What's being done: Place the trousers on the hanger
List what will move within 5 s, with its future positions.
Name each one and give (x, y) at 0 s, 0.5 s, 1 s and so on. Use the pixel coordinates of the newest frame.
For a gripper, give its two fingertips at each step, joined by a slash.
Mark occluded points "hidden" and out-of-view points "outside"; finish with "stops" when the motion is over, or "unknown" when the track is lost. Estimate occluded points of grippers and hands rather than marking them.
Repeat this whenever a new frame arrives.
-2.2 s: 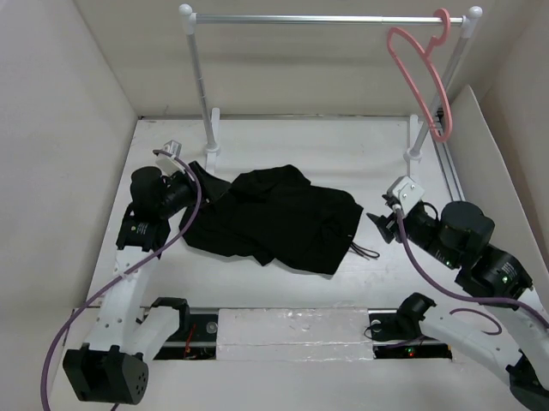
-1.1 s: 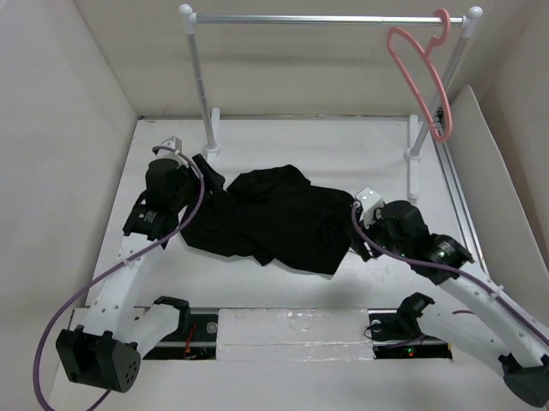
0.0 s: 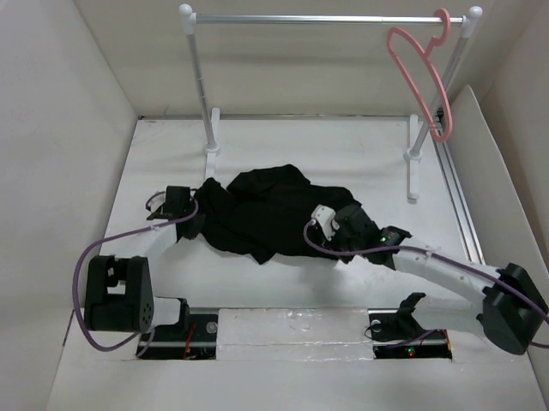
black trousers: (274, 215) (253, 137) (262, 210) (254, 225) (256, 226) (253, 218) (247, 203) (252, 199) (266, 204) (270, 210) (274, 210)
robot's left gripper: (199, 227)/(200, 225) (147, 98)/(149, 95) (166, 216)/(176, 202) (171, 213)/(188, 194) (216, 182)/(237, 173) (224, 187)/(226, 186) (159, 89)/(161, 87) (170, 102)/(173, 101) (176, 168)/(204, 156) (151, 238)/(163, 220) (168, 224)/(169, 222)
robot's right gripper: (333, 250)/(333, 250) (396, 141)/(396, 141) (387, 188)/(387, 188) (370, 271)/(370, 271) (376, 260)/(376, 260) (378, 257)/(378, 257) (386, 223)/(386, 223) (394, 215)/(394, 215) (401, 219)/(401, 219) (400, 222)/(400, 222) (393, 221)/(393, 221)

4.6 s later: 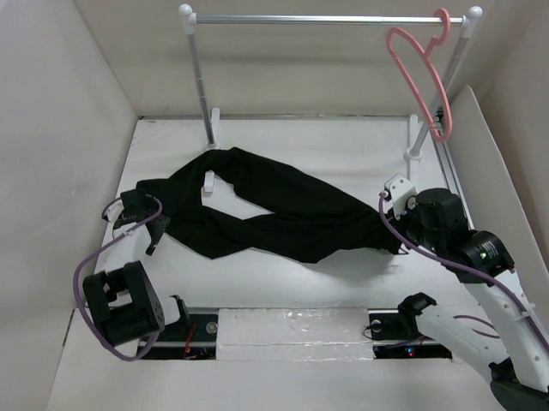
black trousers: (270, 210) (275, 210) (269, 213) (276, 241) (279, 251) (279, 251) (281, 240) (279, 234) stops
robot's left gripper: (153, 245)/(163, 227) (168, 223)/(169, 221) (116, 185)/(118, 182) (120, 220)/(135, 195) (164, 206)/(180, 187) (173, 203)/(185, 190) (175, 189)/(177, 188) (156, 157)/(158, 155) (142, 121)/(145, 118) (146, 146)/(159, 131) (167, 189)/(177, 174)
robot's right gripper: (399, 223)/(399, 223) (393, 220)/(393, 220) (380, 258)/(380, 258) (368, 303)/(373, 275) (378, 234)/(395, 224) (366, 251)/(374, 249) (392, 206)/(400, 205) (352, 237)/(371, 226) (349, 248)/(368, 236) (348, 245)/(348, 245) (341, 256)/(354, 245)

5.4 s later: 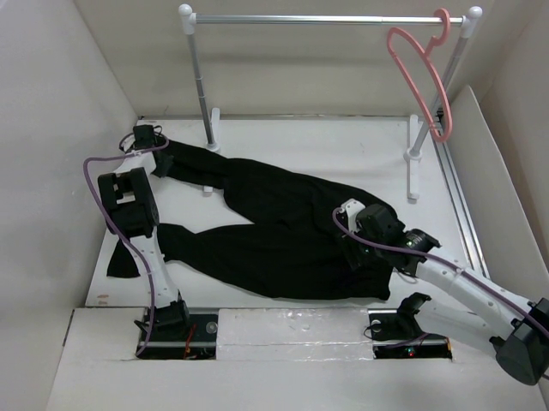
black trousers: (276, 232) (273, 232) (270, 233) (274, 229) (285, 219) (296, 208) (296, 208) (296, 208) (286, 188) (287, 196) (287, 197)
robot's left gripper: (168, 171)/(169, 169) (143, 198)/(145, 196) (160, 171)/(168, 162) (240, 190)/(254, 185) (245, 199)/(259, 195) (179, 204)/(196, 190) (174, 238)/(190, 218) (184, 248)/(190, 237) (169, 162)/(170, 159) (166, 236)/(168, 233) (159, 224)/(167, 213)
robot's right gripper: (344, 258)/(358, 248) (349, 256)/(364, 245) (379, 221)/(404, 219) (387, 221)/(405, 224) (423, 189)/(424, 189) (387, 189)/(410, 189) (352, 242)/(365, 235) (340, 247)/(352, 237) (340, 239)/(353, 228) (341, 241)/(355, 231) (353, 243)/(353, 243)

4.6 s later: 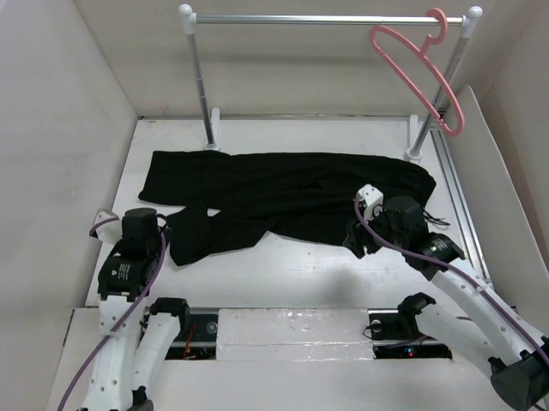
black trousers: (287, 197) (287, 197) (287, 197) (287, 197) (286, 198) (279, 200) (274, 203) (276, 205) (277, 209) (281, 216) (282, 219)
robot's left gripper: (160, 237)/(164, 229) (167, 225)/(176, 214) (183, 221)/(194, 214) (193, 218)/(195, 217) (152, 188)/(155, 186) (109, 234)/(110, 231) (91, 218)/(92, 214) (114, 188)/(117, 178) (181, 217)/(187, 211) (181, 207)/(190, 200) (161, 209)/(169, 198)
robot's right gripper: (343, 242)/(357, 231) (350, 247)/(354, 243) (346, 254)/(355, 245) (346, 254)/(354, 245) (345, 255)/(354, 246) (351, 255)/(362, 245) (370, 244)/(389, 238) (397, 238)/(419, 244) (411, 243)/(411, 243) (448, 253)/(448, 253) (441, 244)/(441, 244)

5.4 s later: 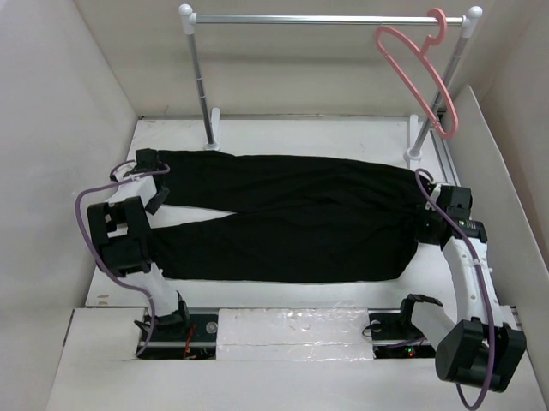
robot's left gripper: (152, 210)/(158, 202) (154, 194)/(156, 192) (138, 214)/(140, 212) (121, 209)/(131, 190) (127, 273)/(131, 256) (129, 265)/(130, 262) (129, 264)/(130, 259) (132, 262)/(133, 259) (120, 221)/(121, 219) (141, 197)/(142, 195) (147, 190)/(149, 187)
robot's right gripper: (417, 236)/(417, 236) (403, 234)/(418, 235) (395, 235)/(415, 235) (369, 239)/(372, 237) (357, 244)/(364, 237) (358, 244)/(368, 235) (359, 247)/(372, 237) (357, 247)/(378, 233) (363, 246)/(386, 236) (404, 250)/(427, 258) (424, 256)/(443, 269)

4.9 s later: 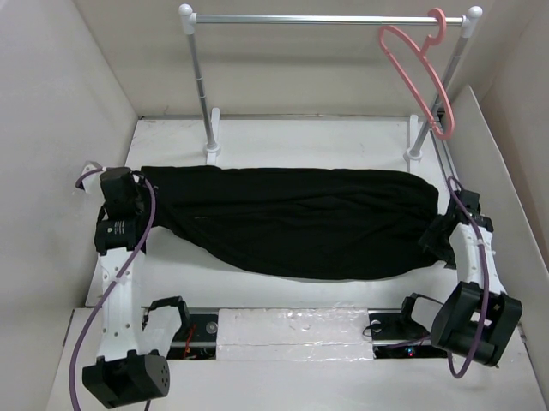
black trousers: (283, 218) (283, 218) (286, 211) (292, 202) stops
robot's left gripper: (147, 190)/(148, 187) (144, 195)/(146, 192) (127, 189)/(128, 187) (123, 170)/(125, 168) (130, 159)/(131, 157) (146, 202)/(152, 194) (155, 200)/(162, 193) (161, 200)/(168, 193) (160, 194)/(167, 186) (163, 194)/(166, 192) (161, 193)/(163, 191)
robot's right gripper: (426, 253)/(446, 266) (429, 256)/(430, 256) (451, 220)/(451, 220) (452, 186)/(452, 186) (441, 167)/(441, 167) (428, 184)/(428, 184) (423, 186)/(423, 186) (416, 185)/(416, 185) stops

